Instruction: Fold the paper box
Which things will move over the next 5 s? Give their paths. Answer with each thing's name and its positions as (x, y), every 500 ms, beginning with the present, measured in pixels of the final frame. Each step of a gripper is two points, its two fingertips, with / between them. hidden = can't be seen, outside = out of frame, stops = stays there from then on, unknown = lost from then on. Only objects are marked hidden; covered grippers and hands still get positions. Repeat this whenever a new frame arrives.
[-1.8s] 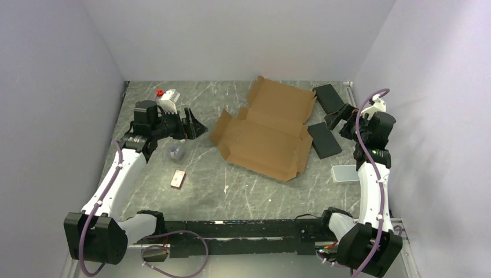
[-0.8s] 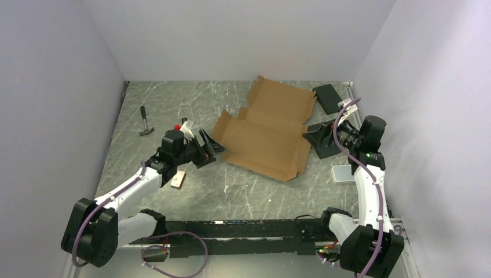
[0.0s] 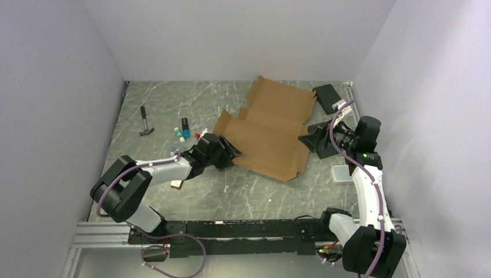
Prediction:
brown cardboard box: (268, 131) (268, 131) (268, 131) (267, 129) (265, 120) (260, 115) (256, 116) (255, 118) (256, 114) (257, 108) (267, 133)
robot's left gripper: (232, 162)/(241, 153) (230, 167)/(239, 158) (234, 166)/(240, 158) (236, 157)/(236, 157) (221, 133)/(221, 133) (212, 122)/(212, 122) (201, 124)/(201, 124) (202, 126)/(202, 126) (200, 126)/(200, 126) (197, 121)/(197, 121) (212, 129)/(213, 129)
robot's right gripper: (299, 136)/(313, 127) (299, 137)/(313, 127) (298, 137)/(312, 127) (297, 137)/(311, 127) (296, 140)/(310, 128) (301, 133)/(315, 118) (312, 116)/(325, 107) (313, 101)/(324, 93) (298, 97)/(301, 94) (306, 88)/(306, 88) (313, 126)/(313, 126)

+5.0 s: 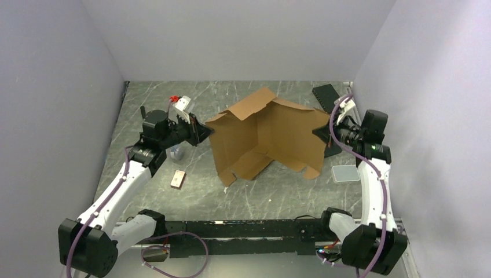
brown cardboard box: (268, 136) (267, 134) (268, 131) (269, 129) (269, 128) (269, 127) (272, 118) (267, 125) (262, 131) stops
robot's left gripper: (213, 130)/(213, 130) (209, 127)/(216, 131) (193, 114)/(209, 127) (220, 105)/(231, 128) (230, 87)/(237, 107) (231, 86)/(231, 86) (221, 89)/(221, 89) (215, 95)/(215, 95) (212, 100)/(212, 100) (212, 107)/(212, 107) (210, 111)/(210, 111)
robot's right gripper: (313, 130)/(313, 130) (314, 132)/(314, 132) (314, 133)/(314, 133) (313, 134)/(313, 134) (312, 134)/(312, 134) (312, 134)/(312, 134) (317, 117)/(317, 117) (309, 123)/(309, 122) (313, 121)/(314, 120) (306, 127)/(311, 124) (306, 126)/(307, 126)

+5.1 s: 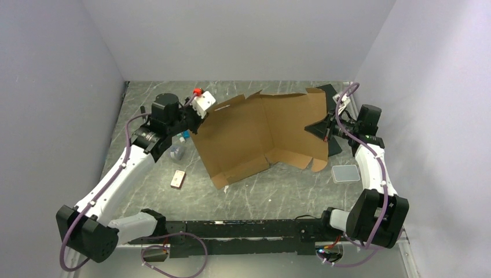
robot's left gripper: (209, 114)/(209, 114) (206, 109)/(206, 109) (201, 104)/(201, 104) (192, 103)/(192, 103) (188, 100)/(188, 100) (183, 94)/(197, 102) (159, 109)/(178, 108) (158, 108)/(164, 99) (175, 102)/(178, 95) (183, 112)/(187, 107) (188, 114)/(188, 114)
robot's right gripper: (306, 127)/(306, 127) (304, 132)/(304, 132) (303, 135)/(303, 134) (298, 138)/(298, 138) (297, 137)/(297, 137) (298, 134)/(298, 134) stops

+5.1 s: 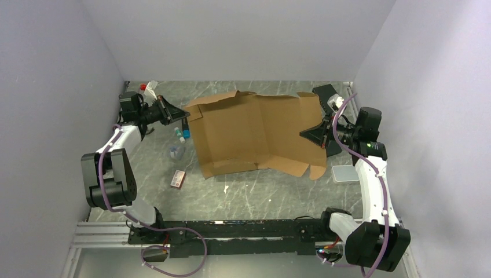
robot's left gripper: (189, 114)/(189, 114) (165, 100)/(176, 100) (215, 62)/(226, 72) (235, 81)/(240, 89) (244, 89)/(247, 98) (247, 97)/(248, 105) (248, 100)/(249, 104) (250, 101)/(250, 105) (250, 99)/(251, 103) (177, 79)/(195, 86) (173, 147)/(188, 143)

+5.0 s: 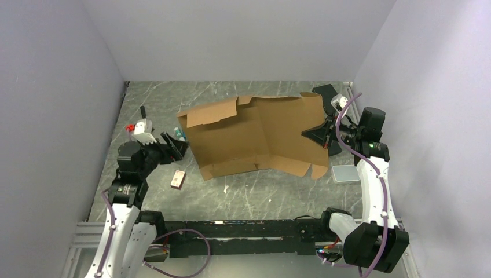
brown cardboard box: (256, 134) (257, 133) (258, 132) (262, 129) (265, 126) (269, 125) stops
robot's left gripper: (173, 145)/(188, 142) (183, 149)/(194, 143) (189, 142)/(196, 138) (198, 138)/(198, 138) (210, 135)/(210, 135) (214, 132)/(216, 132) (215, 121)/(219, 121) (212, 116)/(218, 115) (213, 112)/(217, 110) (213, 107)/(217, 105) (211, 101)/(216, 97)

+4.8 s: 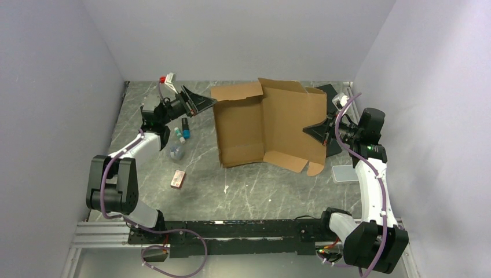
robot's left gripper: (212, 104)/(216, 100) (213, 100)/(219, 95) (214, 99)/(222, 97) (215, 100)/(220, 99) (217, 99)/(221, 98) (216, 97)/(220, 97) (218, 95)/(218, 95) (218, 94)/(218, 94) (220, 90)/(220, 90) (225, 91)/(225, 91) (224, 91)/(224, 91)
robot's right gripper: (304, 129)/(304, 128) (303, 129)/(303, 129) (303, 129)/(303, 129) (303, 129)/(303, 129) (302, 129)/(302, 129) (300, 130)/(300, 130) (300, 131)/(300, 131) (297, 133)/(297, 133) stops

